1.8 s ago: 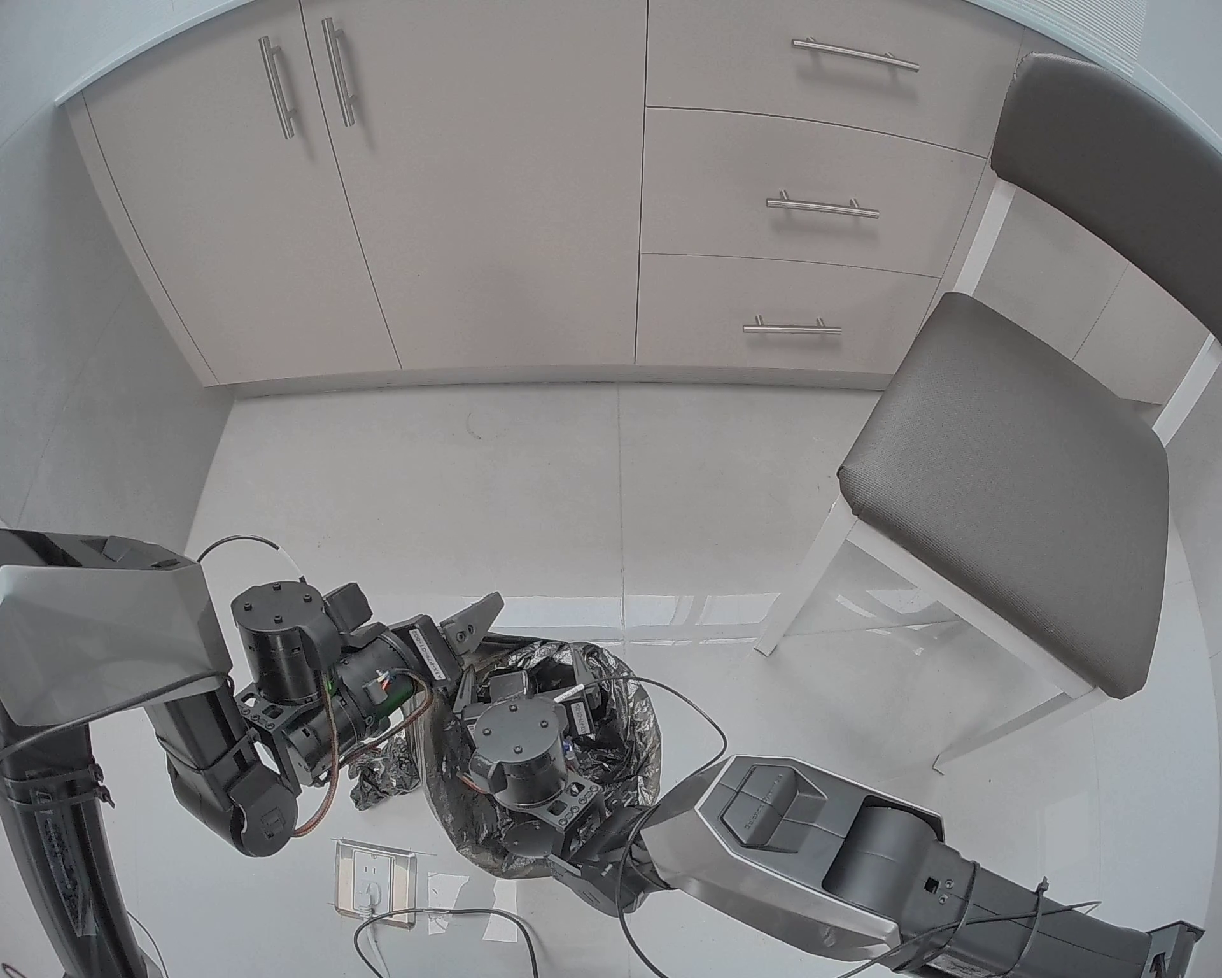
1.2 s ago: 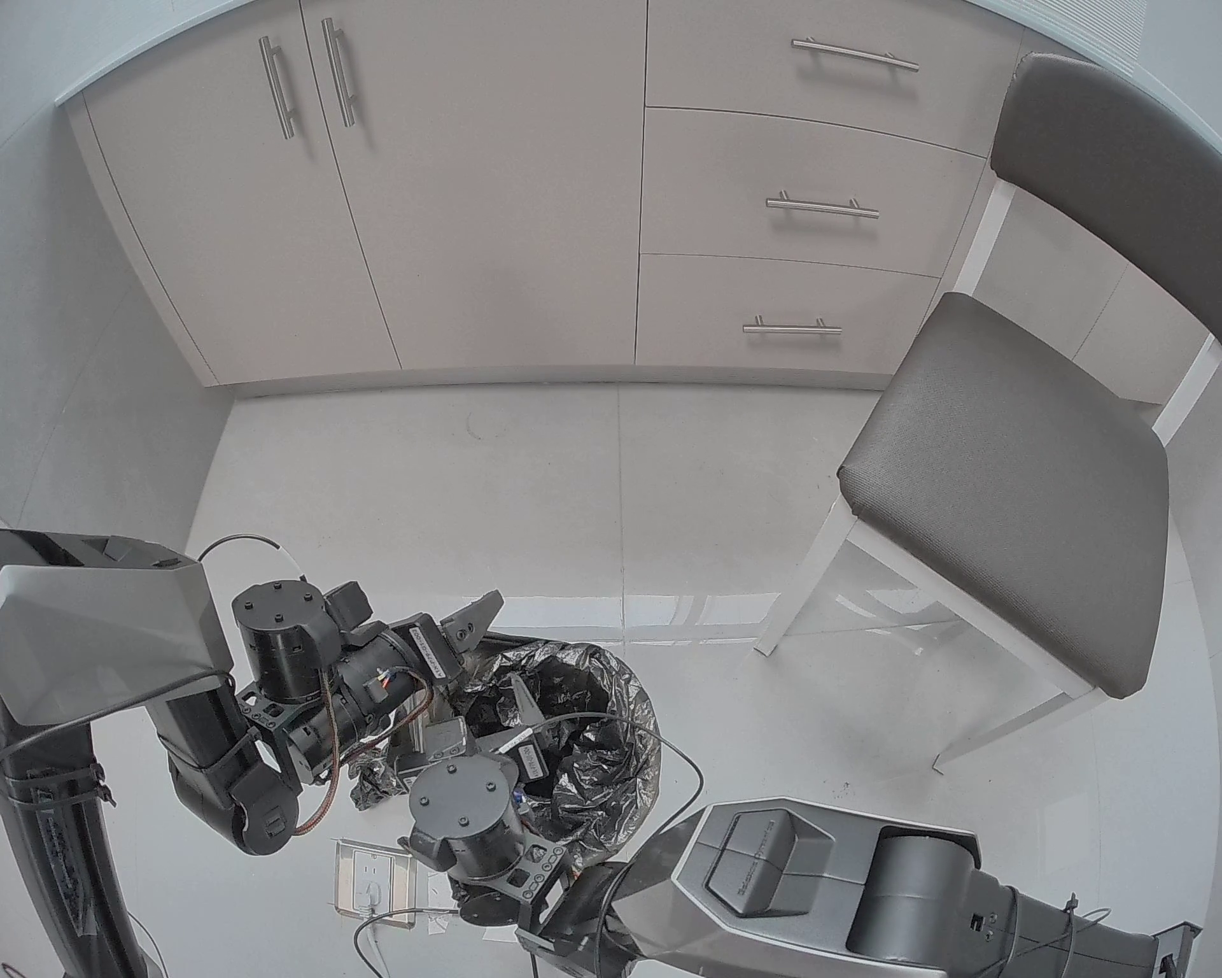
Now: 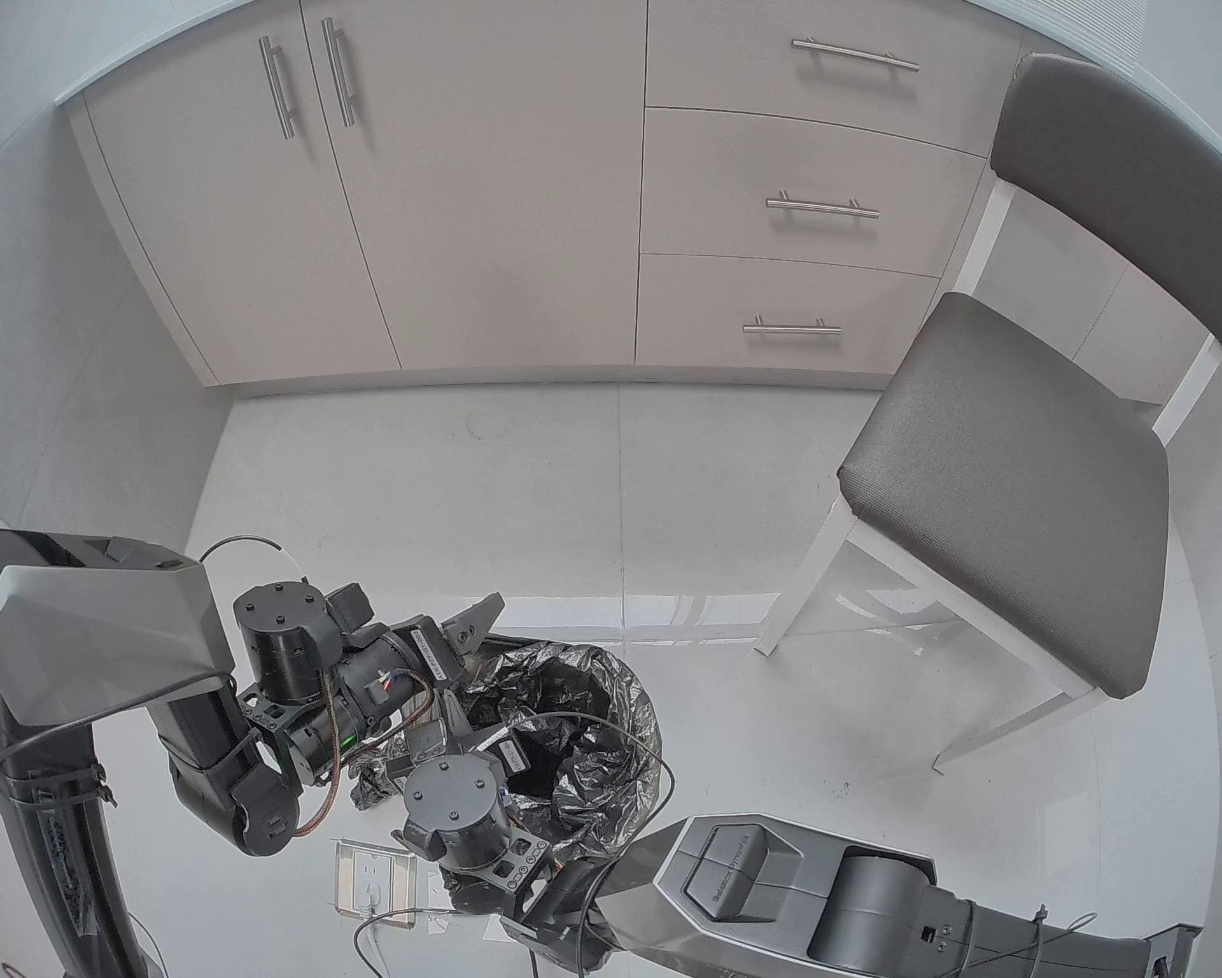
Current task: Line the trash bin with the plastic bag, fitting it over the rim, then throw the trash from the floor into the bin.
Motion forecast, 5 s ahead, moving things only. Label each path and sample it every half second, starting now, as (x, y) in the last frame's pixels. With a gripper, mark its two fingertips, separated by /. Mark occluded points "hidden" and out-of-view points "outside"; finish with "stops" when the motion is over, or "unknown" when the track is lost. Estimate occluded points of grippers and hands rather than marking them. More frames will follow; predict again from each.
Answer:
robot's left gripper: (424, 620)/(497, 599) (424, 619)/(497, 598) (410, 607)/(485, 589) (421, 621)/(498, 608) (421, 650)/(498, 636) (419, 680)/(489, 648) (420, 680)/(491, 649) (437, 685)/(510, 655) (437, 689)/(511, 660) (438, 691)/(512, 663) (430, 673)/(500, 642)
robot's right gripper: (435, 693)/(444, 690) (444, 713)/(448, 711) (454, 721)/(458, 719) (448, 717)/(452, 715) (455, 728)/(459, 726) (443, 744)/(447, 742) (389, 748)/(483, 707) (410, 692)/(505, 657) (412, 671)/(508, 640) (416, 677)/(512, 648) (429, 680)/(523, 652)

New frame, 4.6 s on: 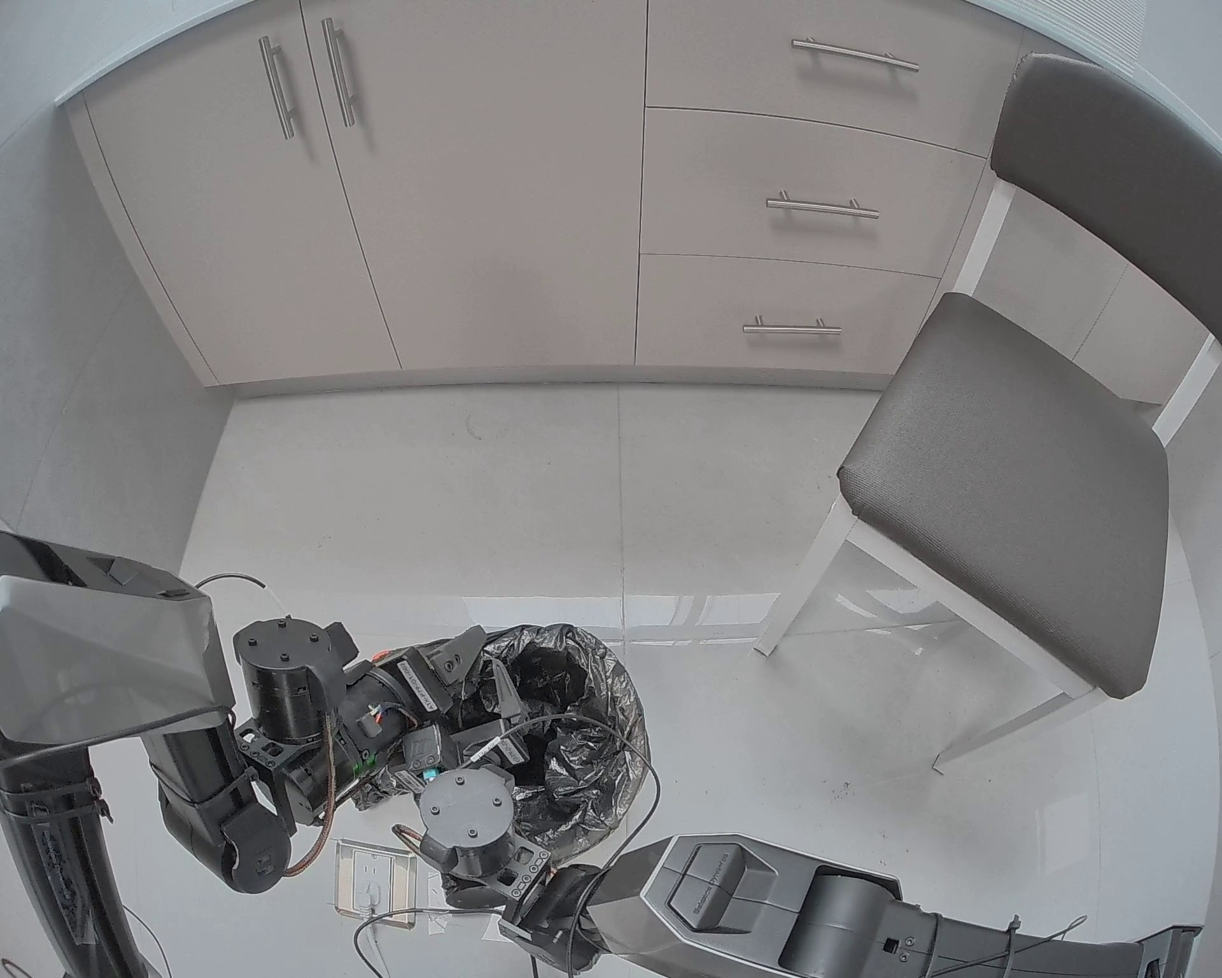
crumpled black and white trash: (389, 768) (389, 768) (389, 768) (389, 768) (389, 768) (389, 768) (389, 768) (389, 768) (389, 768) (392, 789) (392, 829)
robot's left gripper: (438, 691)/(512, 663) (428, 668)/(497, 637) (411, 651)/(481, 621) (376, 630)/(454, 608) (312, 599)/(396, 594) (302, 529)/(376, 525) (291, 512)/(355, 518) (317, 524)/(377, 533) (348, 677)/(404, 685) (368, 731)/(420, 747) (384, 805)/(435, 805)
robot's right gripper: (417, 679)/(513, 650) (424, 685)/(518, 656) (422, 690)/(517, 660) (432, 663)/(535, 628) (492, 501)/(627, 475) (631, 285)/(779, 297) (680, 244)/(824, 265) (691, 254)/(829, 275) (695, 275)/(828, 292) (693, 280)/(826, 296) (691, 293)/(822, 307)

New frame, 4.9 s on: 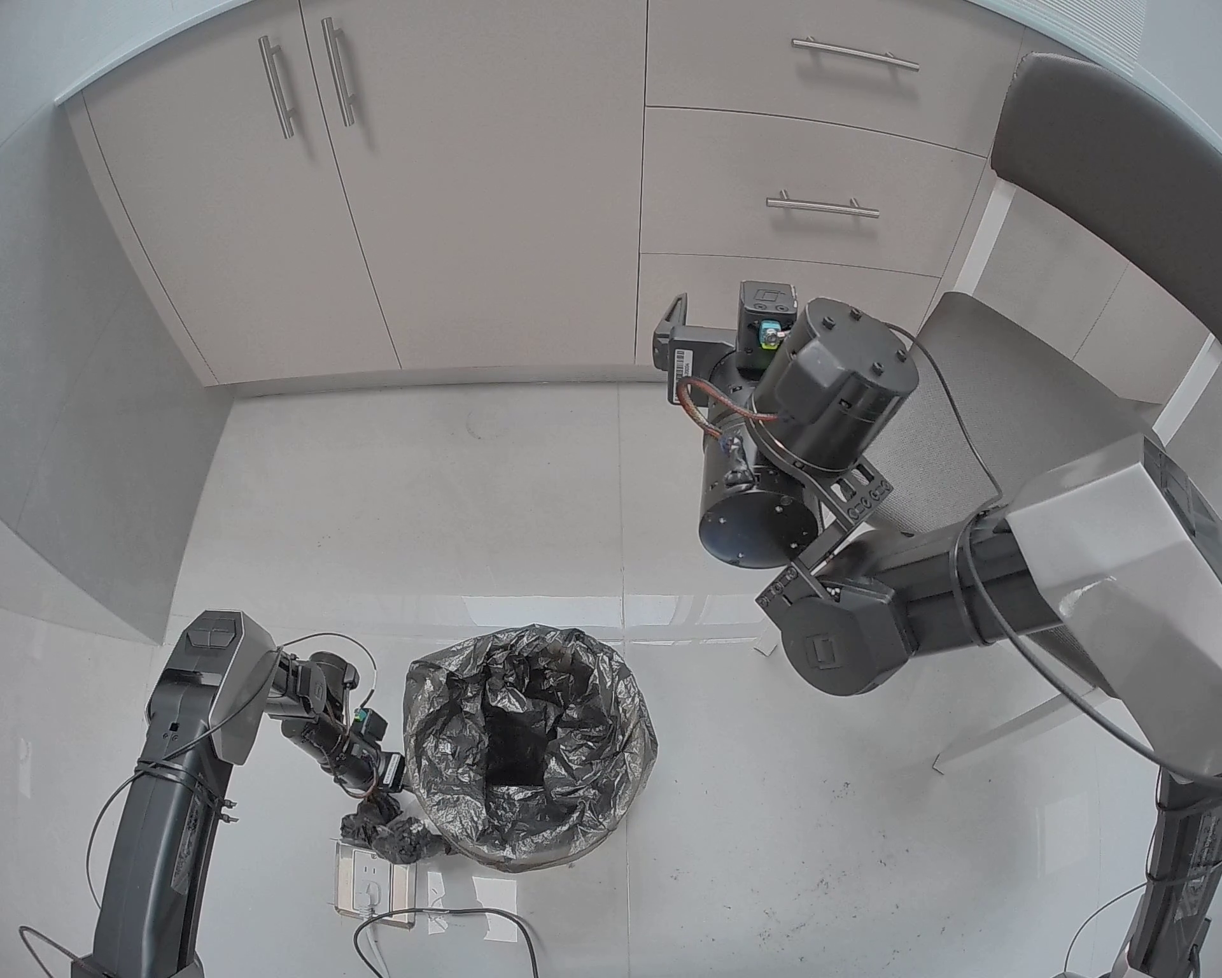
crumpled black and white trash: (393, 825) (386, 842) (386, 848) (386, 848) (388, 854) (390, 845) (390, 840) (388, 840) (388, 842) (348, 836) (324, 798)
robot's left gripper: (386, 796)/(437, 801) (331, 801)/(390, 809) (307, 834)/(368, 828) (298, 859)/(365, 846) (323, 862)/(385, 848) (340, 856)/(403, 837) (343, 838)/(405, 822) (365, 833)/(387, 827) (373, 831)/(376, 830) (335, 840)/(338, 839) (297, 791)/(299, 789)

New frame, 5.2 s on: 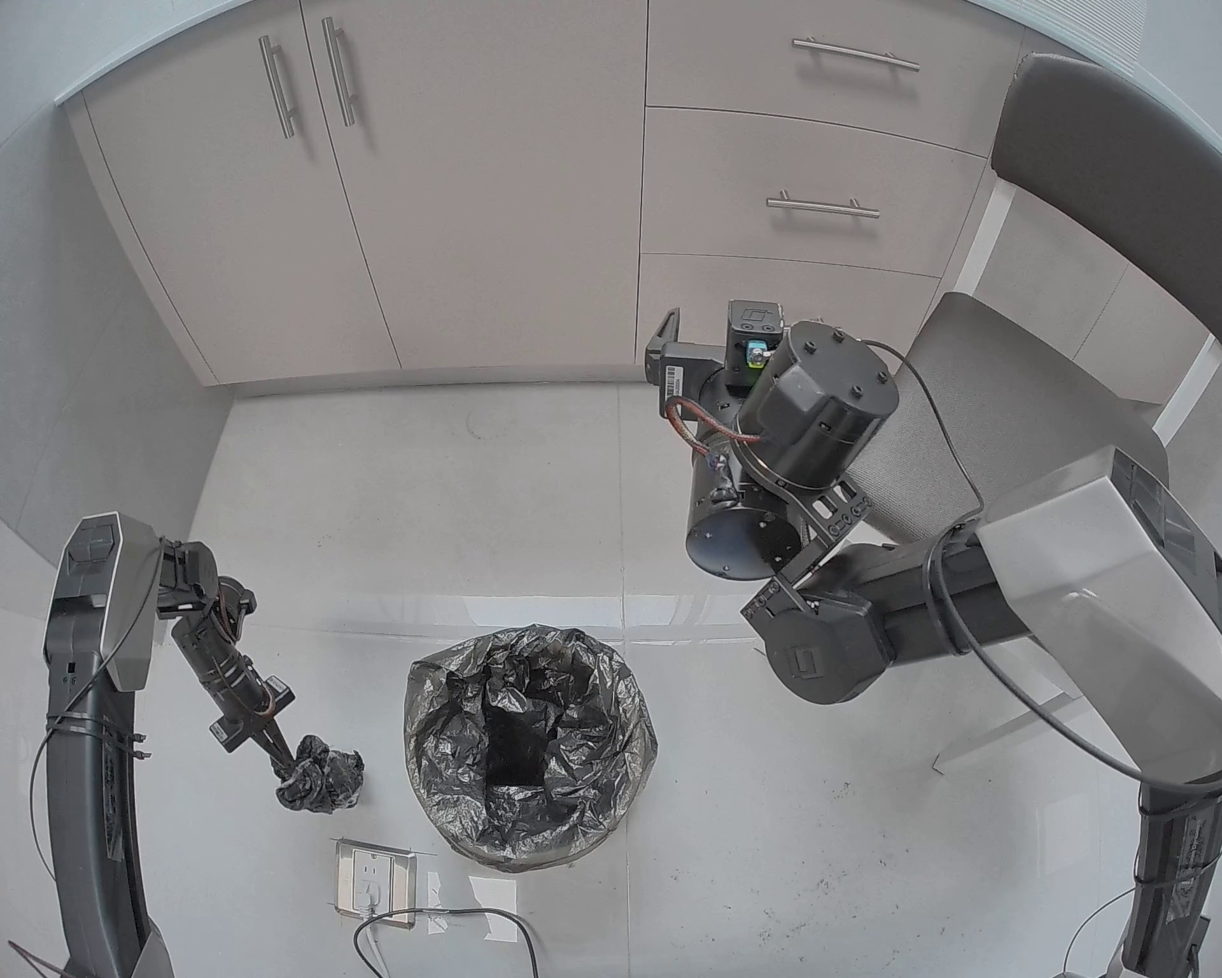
crumpled black and white trash: (321, 776) (317, 732) (329, 693) (340, 655) (361, 630) (422, 655) (472, 703) (495, 732) (517, 784) stops
robot's left gripper: (289, 765)/(291, 763) (282, 720)/(284, 717) (282, 688)/(285, 686) (292, 634)/(296, 630) (320, 590)/(324, 586) (389, 615)/(394, 611) (437, 665)/(442, 662) (464, 697)/(469, 695) (413, 729)/(530, 668) (457, 733)/(500, 713) (513, 805)/(517, 803)
robot's right gripper: (683, 306)/(812, 319) (683, 298)/(814, 314) (684, 295)/(815, 312) (692, 284)/(825, 303) (699, 275)/(835, 296) stops

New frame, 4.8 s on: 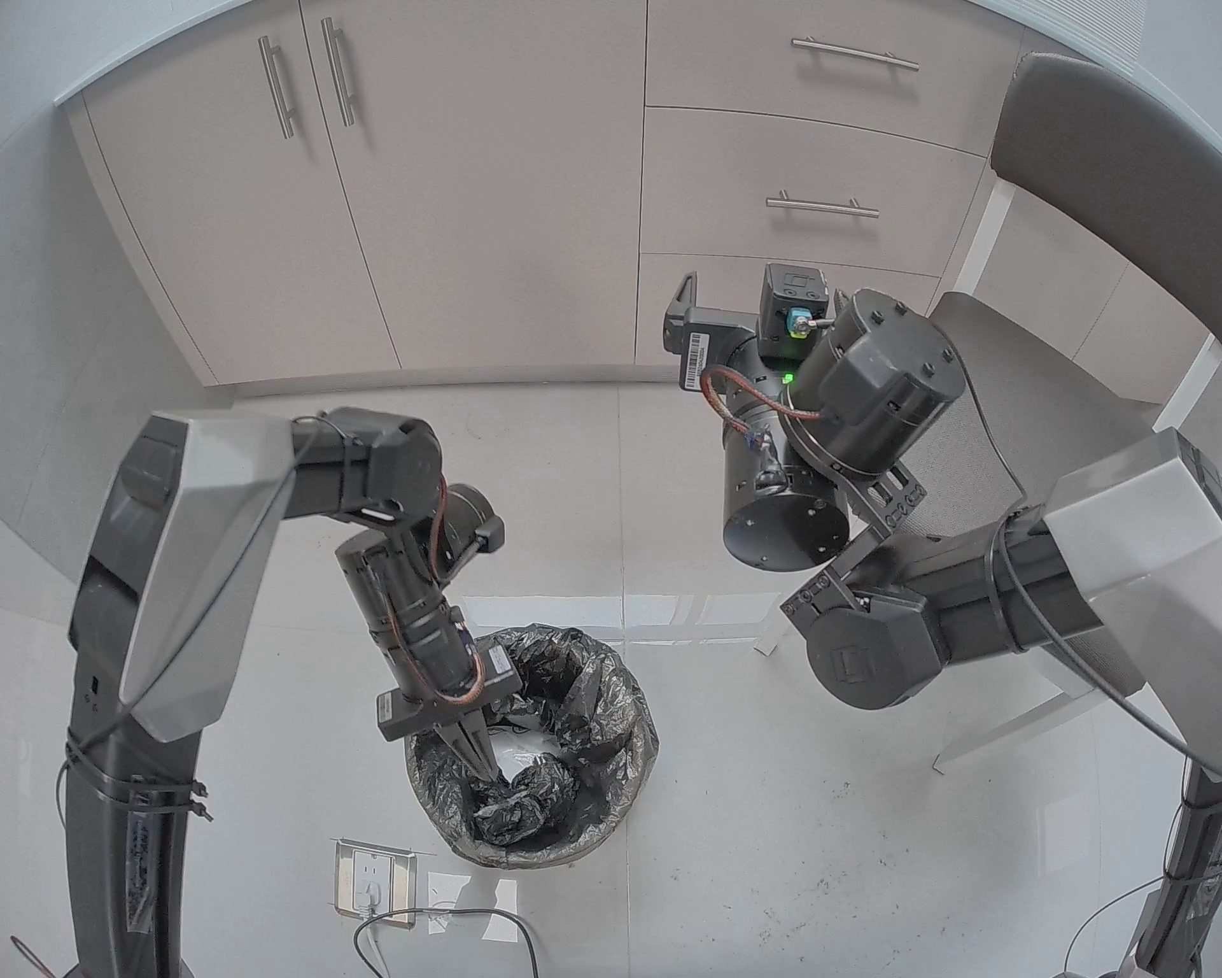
crumpled black and white trash: (523, 785) (522, 781) (514, 770) (507, 764) stops
robot's left gripper: (489, 775)/(494, 773) (541, 799)/(545, 798) (540, 780)/(543, 780) (536, 790)/(539, 789) (513, 737)/(517, 737) (460, 628)/(464, 628) (303, 518)/(308, 519) outside outside outside (53, 816)/(57, 818)
robot's right gripper: (700, 270)/(837, 289) (706, 273)/(841, 292) (704, 279)/(838, 297) (706, 285)/(839, 302) (705, 288)/(839, 304) (751, 281)/(891, 289) (1127, 168)/outside outside outside outside outside

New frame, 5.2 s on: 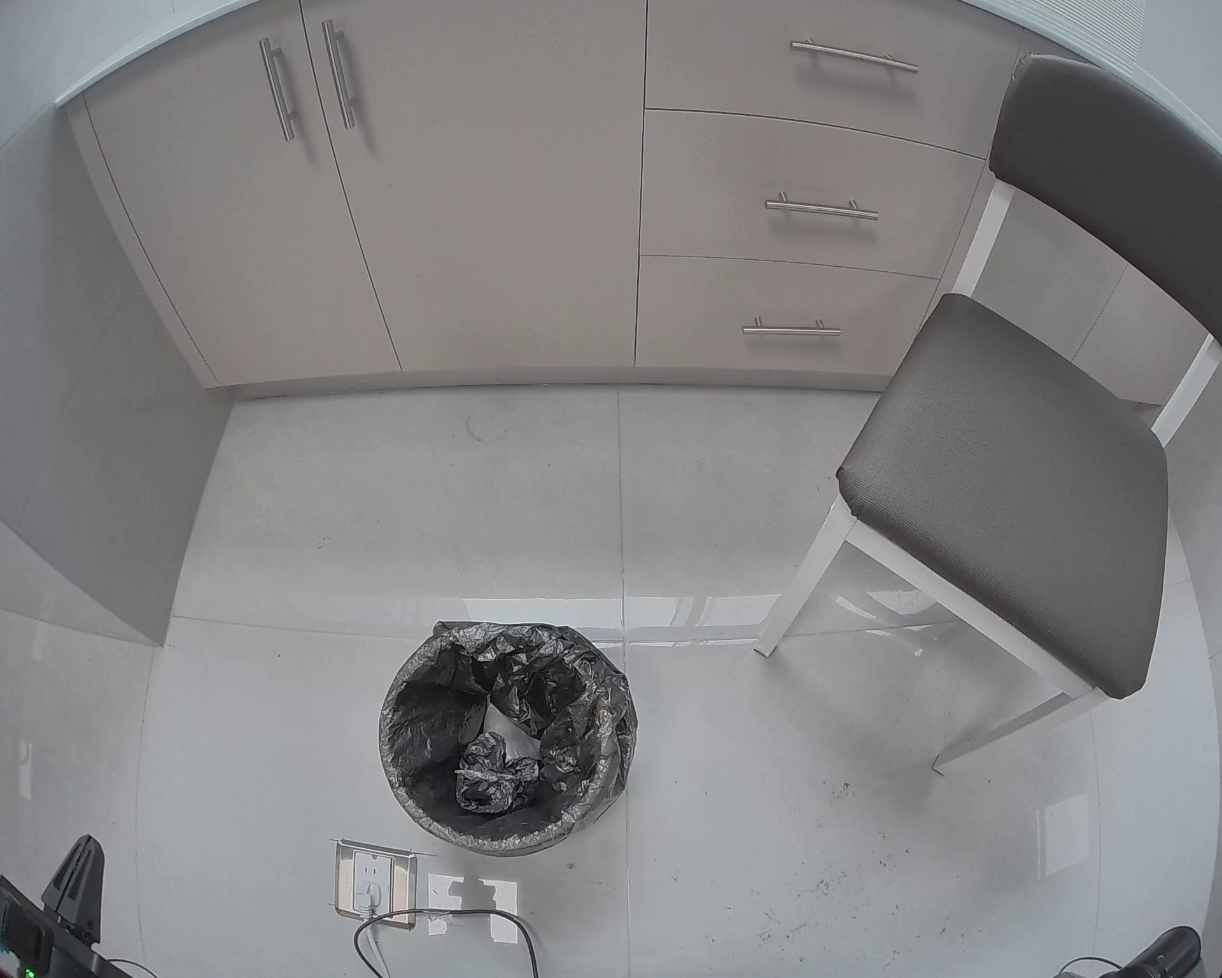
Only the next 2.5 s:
robot's right gripper: outside (1220, 767)/outside (1156, 815)/outside (1170, 801)/outside (1144, 827)/(1210, 782) (1145, 827)/(1210, 782)

